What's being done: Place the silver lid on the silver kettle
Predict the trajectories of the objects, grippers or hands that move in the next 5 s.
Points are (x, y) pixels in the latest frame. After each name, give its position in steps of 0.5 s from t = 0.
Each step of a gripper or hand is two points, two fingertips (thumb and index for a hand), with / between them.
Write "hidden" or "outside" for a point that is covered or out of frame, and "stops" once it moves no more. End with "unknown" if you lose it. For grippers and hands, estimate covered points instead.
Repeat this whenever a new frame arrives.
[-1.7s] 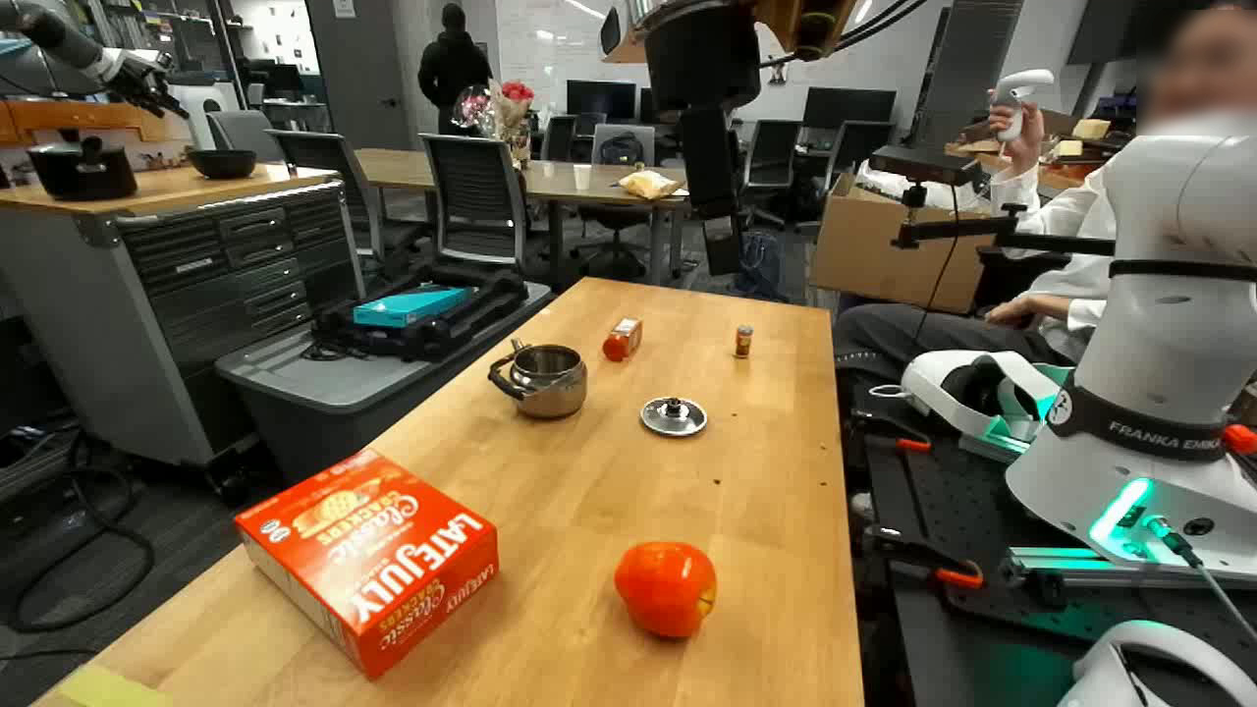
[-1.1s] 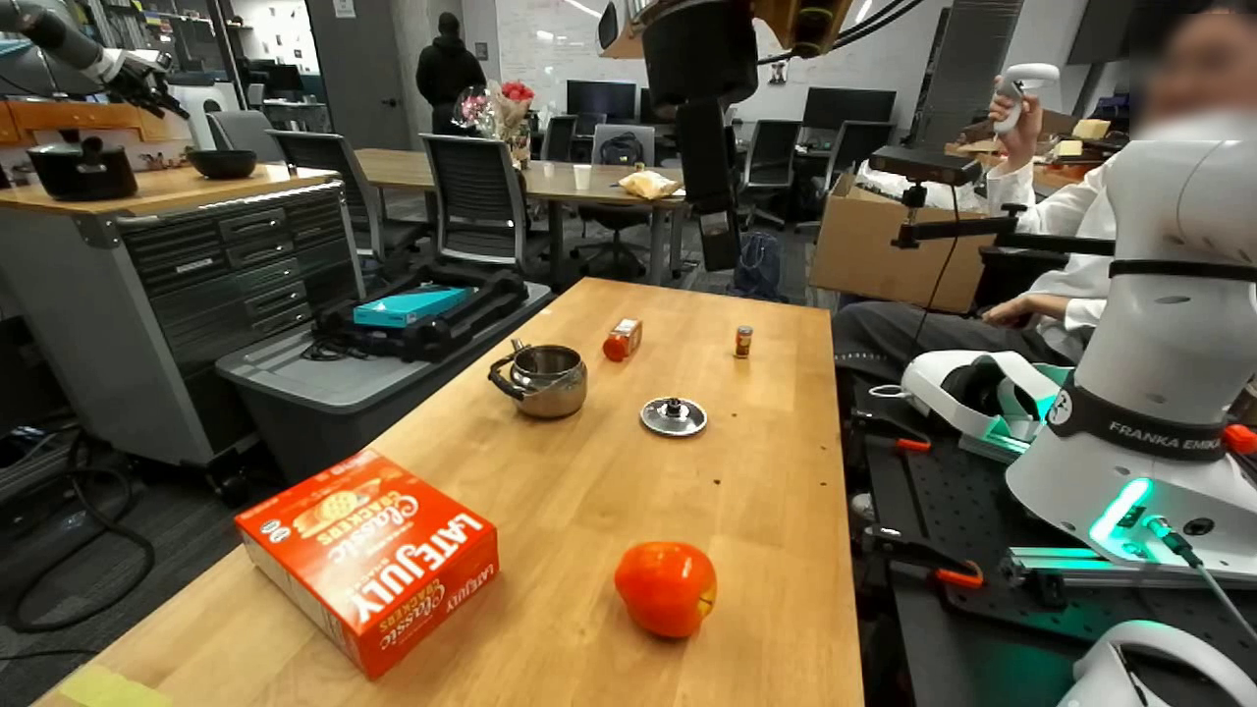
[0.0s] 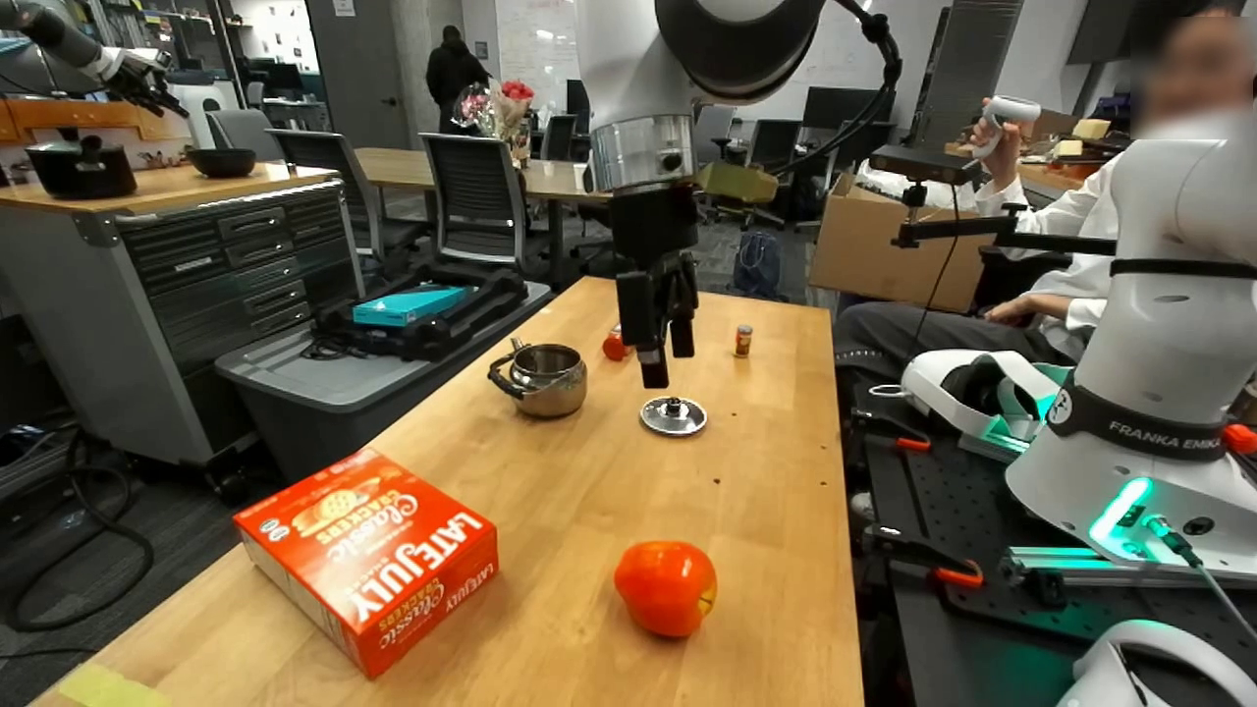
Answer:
human hand on the left: (1008, 124)/(976, 128) (1006, 126)/(976, 129) (999, 148)/(972, 152) (991, 172)/(967, 177) (988, 183)/(964, 189) (988, 184)/(964, 191) (988, 184)/(964, 192) (987, 192)/(963, 200) stops
gripper: (683, 357)/(659, 386) (660, 349)/(635, 383) (658, 329)/(630, 362) (673, 338)/(641, 365) (678, 375)/(644, 399) (682, 377)/(647, 400) (692, 369)/(656, 391) (700, 371)/(663, 392) (699, 376)/(664, 398) (701, 384)/(667, 407) (698, 386)/(665, 410)

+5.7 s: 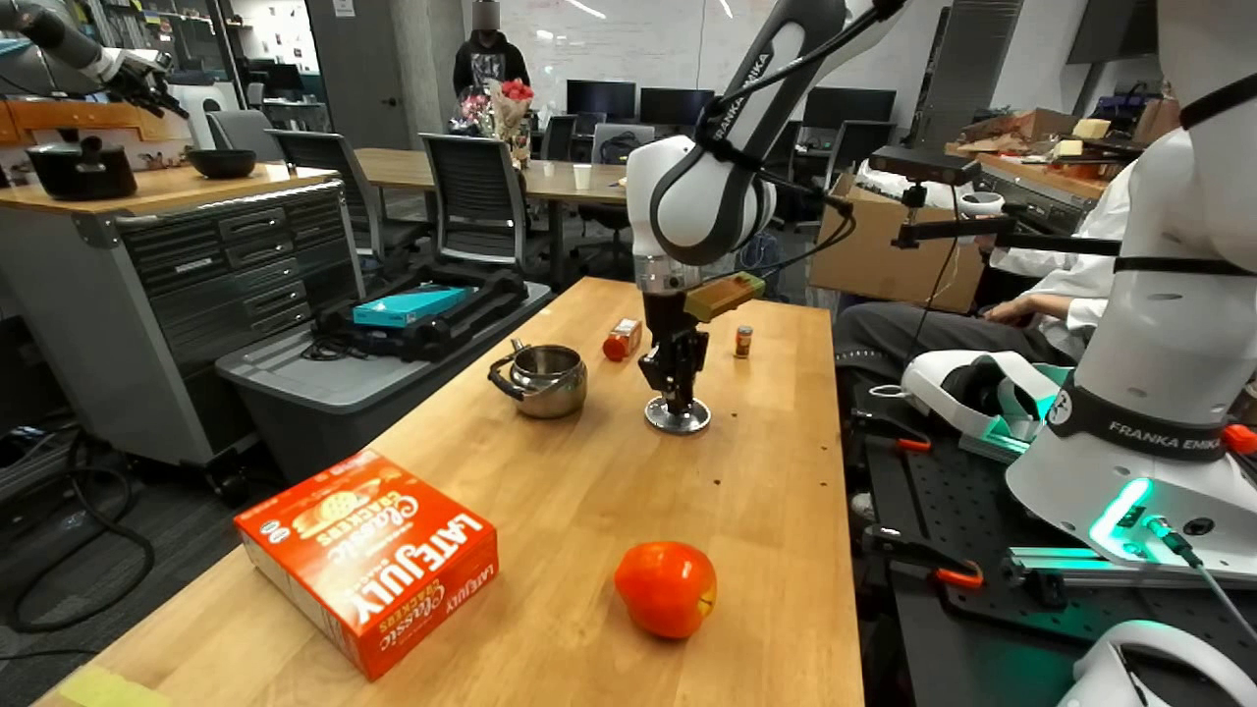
silver lid: (678, 414) (671, 416) (664, 418) (642, 401) (618, 384) (587, 365) (561, 353) (547, 352) stops
human hand on the left: (986, 198)/(962, 206) (985, 187)/(962, 194) (984, 175)/(962, 183) (966, 177)/(945, 186) (948, 179)/(927, 189) (930, 181)/(908, 191) (910, 180)/(889, 190) (896, 177)/(874, 187) (896, 180)/(875, 190) (891, 189)/(873, 199) (889, 198)/(872, 207)
gripper: (687, 402)/(675, 412) (685, 404)/(675, 411) (673, 407)/(664, 415) (653, 390)/(642, 398) (630, 372)/(618, 378) (596, 348)/(582, 352) (576, 343)/(562, 346) (559, 341)/(544, 344) (554, 337)/(538, 339) (556, 345)/(540, 347) (554, 348)/(538, 351)

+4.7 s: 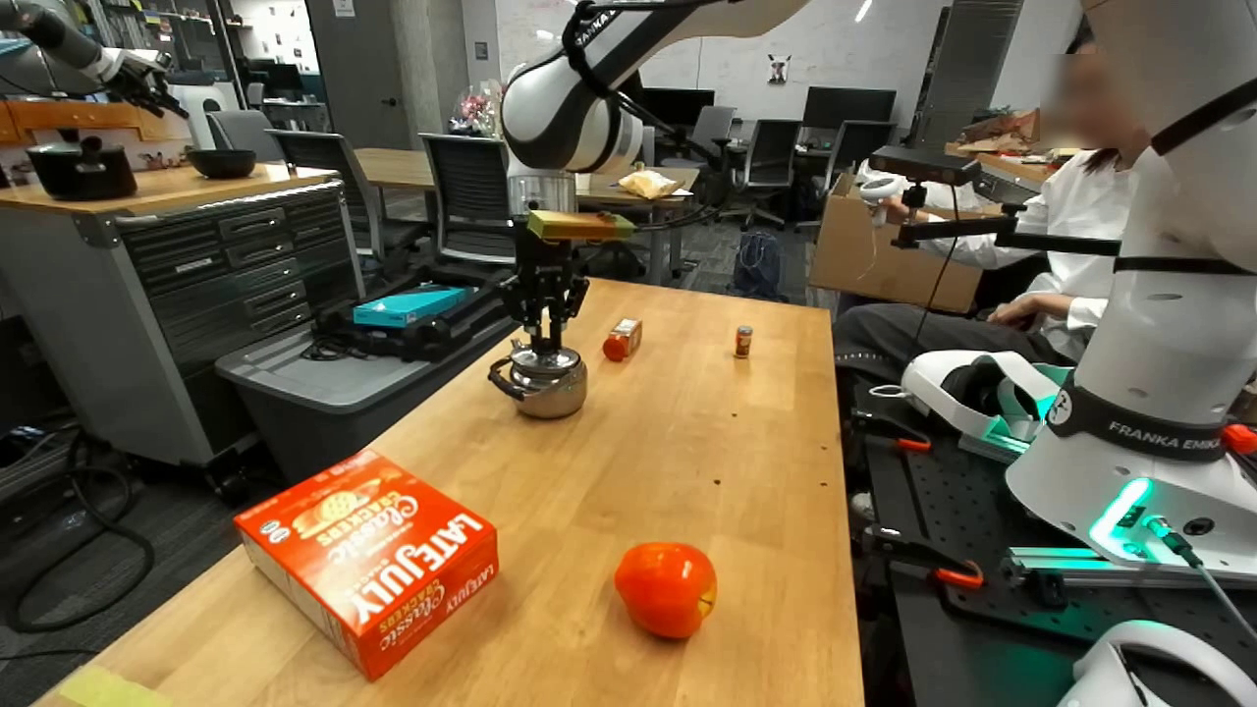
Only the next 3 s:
human hand on the left: (888, 194)/(870, 204) (892, 199)/(874, 209) (899, 200)/(882, 210) (918, 191)/(899, 200) (951, 162)/(927, 170) (969, 138)/(943, 145) (990, 120)/(964, 124)
gripper: (556, 348)/(540, 351) (554, 348)/(538, 351) (564, 348)/(548, 352) (581, 345)/(553, 353) (582, 343)/(530, 359) (595, 339)/(551, 365) (596, 313)/(562, 345)

